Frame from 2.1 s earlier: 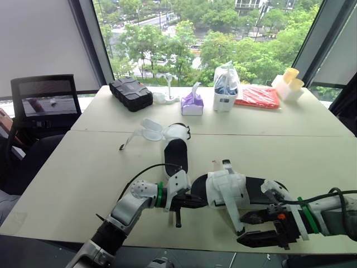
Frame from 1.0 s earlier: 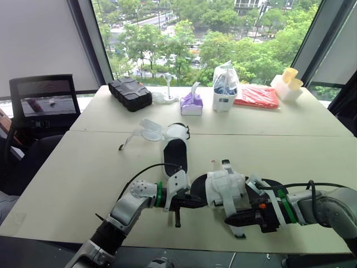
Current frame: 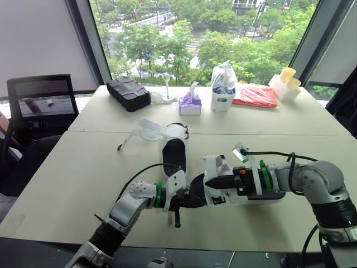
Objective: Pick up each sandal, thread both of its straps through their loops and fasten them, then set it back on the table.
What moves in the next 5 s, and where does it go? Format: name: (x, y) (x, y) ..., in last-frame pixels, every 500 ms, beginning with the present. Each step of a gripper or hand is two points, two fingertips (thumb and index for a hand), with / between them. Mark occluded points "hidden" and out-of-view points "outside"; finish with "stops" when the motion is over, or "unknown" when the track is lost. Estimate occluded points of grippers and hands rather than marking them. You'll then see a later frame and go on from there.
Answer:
right gripper: (204, 184)/(206, 182) (207, 184)/(210, 182) (207, 182)/(209, 180) (205, 189)/(208, 187) (205, 190)/(208, 189) (206, 189)/(209, 188) (207, 191)/(209, 189) (209, 194)/(211, 191) (214, 204)/(217, 193) (226, 220)/(226, 192) (236, 229)/(238, 207)

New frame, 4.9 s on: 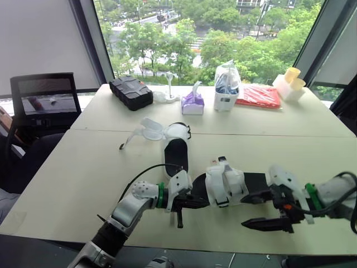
right gripper: (241, 224)/(240, 201) (227, 221)/(230, 201) (223, 220)/(228, 201) (217, 221)/(224, 203) (216, 214)/(221, 205) (220, 213)/(222, 210) (225, 220)/(228, 217) (231, 227)/(233, 225) (223, 204)/(227, 200) (214, 183)/(221, 174) (209, 180)/(214, 160)

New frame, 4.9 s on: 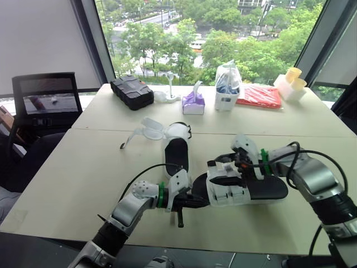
white sandal with black insole: (238, 187) (238, 187) (236, 186) (235, 185) (233, 183) (230, 180) (227, 177) (226, 177) (225, 176) (223, 176) (220, 175)
white sandal with black insole: (174, 147) (174, 147) (173, 147) (171, 146) (170, 146) (170, 147) (169, 147) (168, 148) (167, 148) (166, 147) (163, 147)
left gripper: (210, 202)/(210, 204) (209, 202)/(210, 204) (208, 202)/(209, 203) (207, 201)/(208, 203) (207, 201)/(208, 203) (206, 204)/(207, 206) (205, 208)/(205, 210) (204, 208)/(204, 210) (201, 204)/(202, 207) (188, 187)/(188, 189) (174, 172)/(174, 174)
right gripper: (209, 180)/(215, 160) (205, 175)/(212, 160) (204, 168)/(207, 159) (203, 162)/(203, 157) (204, 160)/(204, 155) (204, 157)/(204, 153) (203, 159)/(204, 153) (201, 161)/(208, 146) (206, 149)/(213, 134) (227, 138)/(233, 135) (223, 149)/(224, 165)

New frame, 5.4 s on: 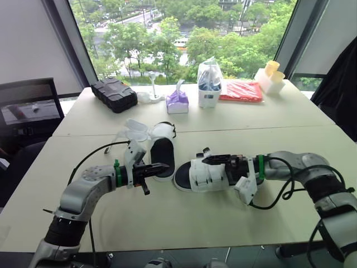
white sandal with black insole: (218, 174) (219, 174) (252, 121) (263, 128) (265, 136) (262, 143) (267, 144) stops
white sandal with black insole: (160, 147) (160, 147) (160, 147) (160, 147) (159, 148) (158, 148) (161, 147) (164, 147) (163, 146) (160, 143) (155, 141)
left gripper: (169, 165)/(169, 167) (165, 162)/(165, 164) (166, 158)/(165, 160) (167, 153)/(166, 156) (166, 151)/(165, 153) (162, 146)/(161, 149) (153, 135)/(154, 141) (151, 120)/(163, 141) (162, 119)/(177, 138) (155, 121)/(166, 137) (126, 130)/(142, 145)
right gripper: (202, 161)/(209, 170) (201, 167)/(205, 170) (237, 100)/(237, 106) (255, 110)/(253, 115) (261, 116)/(256, 123) (259, 121)/(252, 132) (255, 137)/(251, 143) (217, 156)/(231, 138) (216, 145)/(232, 130) (210, 144)/(226, 129) (195, 140)/(211, 126)

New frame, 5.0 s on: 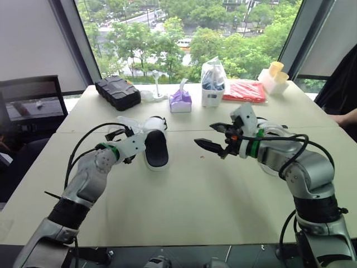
white sandal with black insole: (155, 141) (155, 141) (155, 141) (154, 140) (154, 139) (170, 145) (181, 174) (182, 181) (180, 185) (178, 184) (176, 183)
left gripper: (124, 130)/(140, 146) (129, 124)/(143, 141) (137, 121)/(151, 138) (147, 120)/(157, 133) (153, 122)/(157, 128) (176, 125)/(175, 129) (194, 164)/(191, 167) (196, 173)/(192, 175) (197, 173)/(192, 176) (171, 160)/(163, 172) (157, 160)/(151, 152)
right gripper: (194, 140)/(210, 126) (191, 140)/(206, 125) (191, 140)/(206, 125) (192, 139)/(208, 125) (193, 138)/(209, 123) (198, 136)/(215, 121) (213, 129)/(230, 113) (213, 130)/(231, 115) (212, 131)/(231, 116) (210, 135)/(227, 119) (216, 146)/(225, 135)
hand on the left: outside outside outside (327, 86)/(316, 93) (321, 91)/(309, 96) (324, 91)/(313, 95) (348, 82)/(346, 85) outside outside outside outside
hand on the right: (330, 116)/(328, 117) (333, 112)/(329, 116) (339, 114)/(335, 119) (340, 115)/(336, 120) (341, 116)/(337, 122) (343, 115)/(340, 121) (344, 112)/(339, 117) outside outside outside outside

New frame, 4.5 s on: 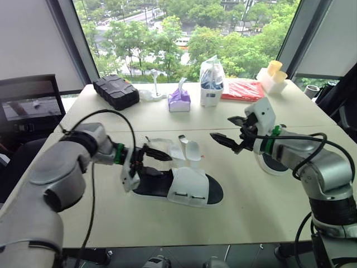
left gripper: (172, 160)/(164, 174) (158, 160)/(151, 153) (148, 151)/(140, 135) (144, 125)/(129, 120) (137, 99)/(121, 94) (148, 106)/(135, 104) (167, 131)/(158, 137) (173, 142)/(163, 151) (181, 140)/(170, 151) (181, 133)/(173, 144) (185, 137)/(179, 143)
right gripper: (210, 134)/(227, 118) (216, 145)/(225, 134) (218, 157)/(222, 150) (215, 171)/(217, 168) (212, 178)/(213, 176) (208, 184)/(209, 182) (204, 192)/(205, 190) (202, 193)/(203, 191) stops

